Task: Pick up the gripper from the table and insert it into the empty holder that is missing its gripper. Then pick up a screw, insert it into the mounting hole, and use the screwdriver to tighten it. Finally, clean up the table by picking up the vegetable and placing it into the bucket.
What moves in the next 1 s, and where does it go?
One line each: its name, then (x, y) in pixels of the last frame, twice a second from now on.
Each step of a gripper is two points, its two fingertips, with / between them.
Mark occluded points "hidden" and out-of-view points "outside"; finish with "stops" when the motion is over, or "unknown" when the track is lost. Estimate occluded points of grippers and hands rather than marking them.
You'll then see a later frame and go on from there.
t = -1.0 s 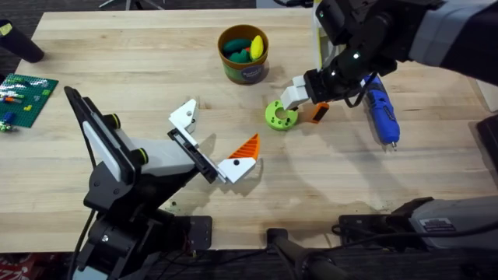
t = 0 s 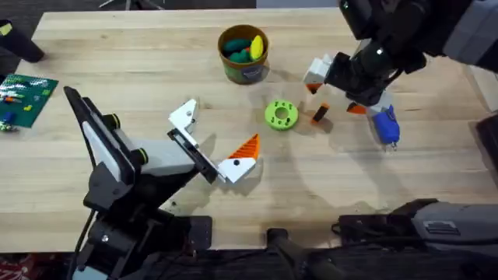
right gripper: (314, 94)/(347, 110) (307, 104)/(331, 121) (309, 109)/(326, 121)

